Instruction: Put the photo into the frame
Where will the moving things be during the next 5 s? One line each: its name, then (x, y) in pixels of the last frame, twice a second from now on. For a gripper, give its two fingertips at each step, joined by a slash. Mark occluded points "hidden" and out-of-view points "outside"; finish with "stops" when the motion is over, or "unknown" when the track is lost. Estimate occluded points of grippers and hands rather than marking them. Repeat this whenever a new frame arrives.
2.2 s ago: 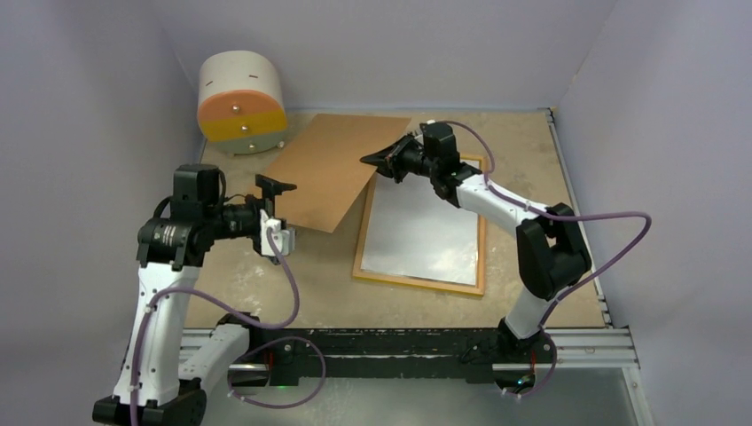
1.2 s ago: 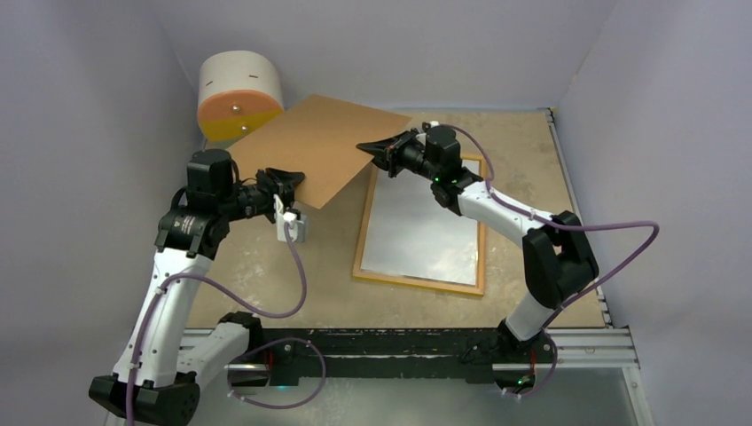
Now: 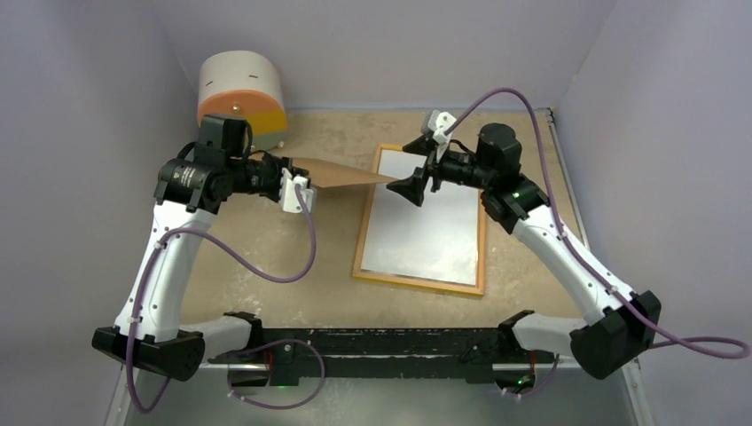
brown backing board: (327, 172) (327, 172) (327, 173) (361, 180) (395, 187) (430, 194) (433, 195) (435, 196) (425, 204) stops
robot's left gripper: (309, 172)/(309, 175) (309, 176)/(308, 179) (306, 152)/(305, 169) (284, 81)/(306, 127) (275, 84)/(301, 122) (286, 128)/(307, 159) (312, 161)/(325, 190) (310, 174)/(322, 202) (309, 176)/(321, 204) (309, 183)/(320, 210) (309, 184)/(320, 211)
robot's right gripper: (386, 184)/(401, 150) (351, 207)/(357, 174) (347, 175)/(347, 175) (378, 144)/(378, 144) (426, 140)/(426, 140) (471, 174)/(471, 174) (478, 187)/(478, 187) (473, 180)/(473, 180) (462, 183)/(462, 183) (462, 185)/(462, 185) (468, 187)/(468, 187)

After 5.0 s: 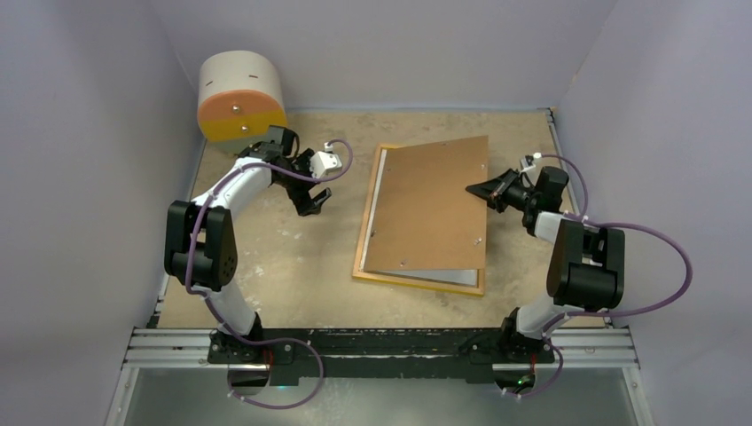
brown backing board: (429, 205) (429, 201) (428, 203) (427, 206) (419, 208) (401, 210) (392, 211) stops
wooden picture frame: (425, 217) (425, 217) (425, 217) (425, 217) (419, 218) (402, 215) (394, 215) stops
robot's left gripper: (309, 184)/(320, 211) (310, 185)/(320, 212) (309, 185)/(320, 212) (309, 185)/(320, 212) (309, 186)/(319, 213) (308, 193)/(318, 220) (304, 193)/(315, 221) (303, 190)/(314, 218) (304, 187)/(317, 214) (317, 215)/(327, 227) (328, 226)/(332, 230)
robot's right gripper: (467, 187)/(467, 187) (468, 184)/(468, 184) (466, 186)/(466, 186) (465, 191)/(465, 191) (455, 194)/(455, 194) (434, 194)/(436, 197) (418, 190)/(437, 205) (426, 183)/(453, 191) (428, 171)/(450, 183) (371, 218)/(383, 219) (343, 240)/(352, 241)

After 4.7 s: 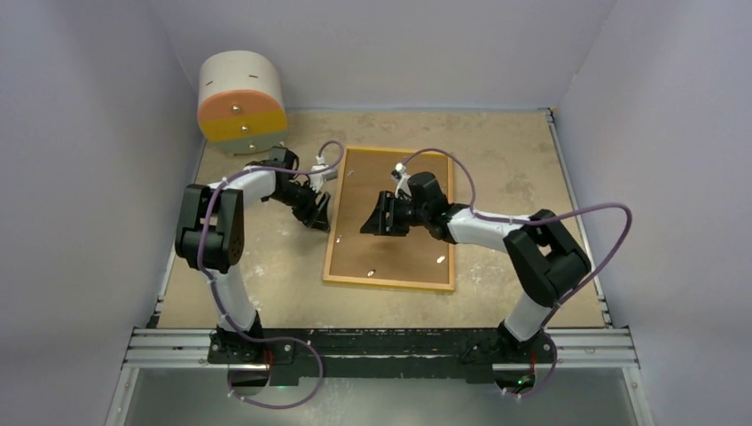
robot's right gripper: (362, 230)/(373, 232) (338, 243)/(345, 244) (337, 239)/(343, 240) (337, 239)/(341, 240) (335, 239)/(338, 239) (334, 234)/(336, 234) (336, 232)/(338, 232) (342, 241)/(346, 242) (338, 238)/(341, 239) stops

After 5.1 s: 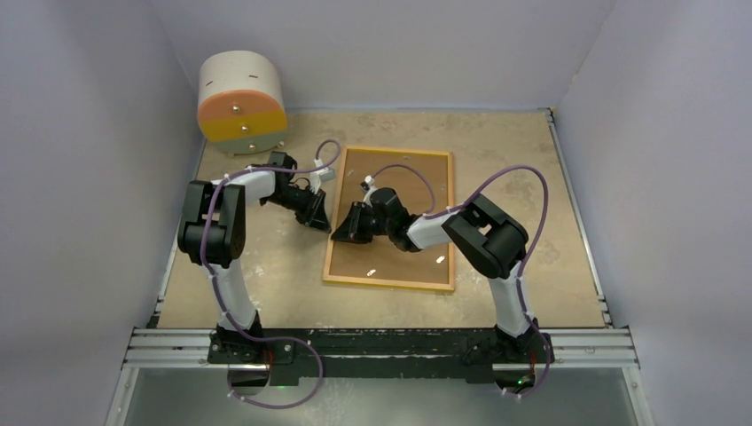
robot's left gripper: (330, 229)/(331, 230) (330, 210)/(331, 212) (336, 189)/(338, 190) stops
robot's right gripper: (333, 236)/(335, 237) (351, 201)/(362, 206) (362, 171)/(373, 176) (350, 168)/(360, 173) (343, 172)/(351, 177) (343, 171)/(350, 174) (343, 171)/(350, 174) (349, 172)/(356, 175) (345, 168)/(351, 172) (342, 169)/(347, 172) (340, 170)/(345, 172)

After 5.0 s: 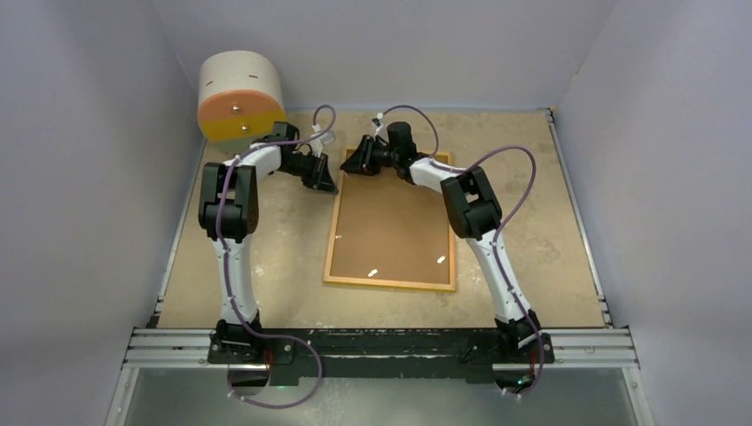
brown backing board: (394, 215) (395, 217) (395, 218) (395, 218) (395, 216) (393, 212) (392, 212) (393, 212) (398, 218) (405, 226) (405, 226)
wooden picture frame: (394, 215) (395, 217) (395, 218) (395, 218) (395, 216) (393, 212) (392, 212) (393, 212) (398, 218) (405, 226) (405, 226)
robot's left gripper: (337, 191)/(338, 191) (337, 194)/(338, 194) (324, 217)/(325, 219) (328, 234)/(328, 236) (355, 258)/(355, 260) (343, 243)/(344, 252) (299, 181)/(304, 189) (301, 196)/(305, 202) (322, 248)/(323, 256) (313, 227)/(320, 234) (326, 232)/(329, 234)
robot's right gripper: (340, 170)/(345, 172) (338, 172)/(344, 175) (386, 142)/(403, 151) (441, 162)/(459, 177) (376, 141)/(394, 150) (400, 140)/(421, 152) (455, 198)/(478, 216) (451, 193)/(470, 212) (455, 166)/(474, 185) (433, 150)/(454, 164) (348, 206)/(363, 210)

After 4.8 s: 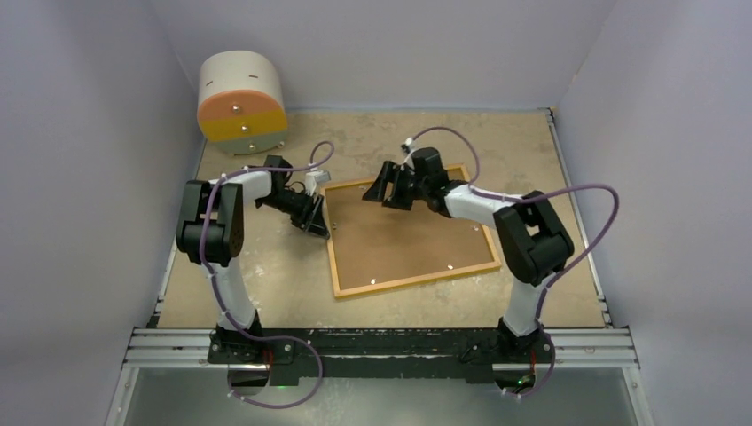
brown backing board: (405, 226) (405, 226) (405, 226) (405, 226) (405, 226) (405, 226) (405, 226) (405, 226) (405, 226) (404, 223) (396, 211)
wooden picture frame: (405, 226) (405, 226) (405, 226) (405, 226) (405, 226) (405, 226) (405, 226) (405, 226) (405, 226) (404, 223) (396, 211)
robot's left gripper: (325, 232)/(330, 235) (326, 233)/(328, 234) (326, 234)/(328, 234) (326, 234)/(328, 234) (326, 234)/(327, 235) (326, 234)/(327, 235) (326, 235)/(327, 235) (324, 237)/(325, 237) (323, 253)/(324, 255) (328, 259)/(329, 261) (346, 282)/(347, 292)
robot's right gripper: (365, 196)/(383, 202) (336, 212)/(350, 215) (327, 219)/(339, 222) (325, 222)/(336, 225) (325, 222)/(334, 226) (325, 222)/(333, 226) (325, 223)/(333, 227) (357, 199)/(373, 210) (465, 156)/(486, 177) (456, 171)/(477, 190) (386, 134)/(408, 143)

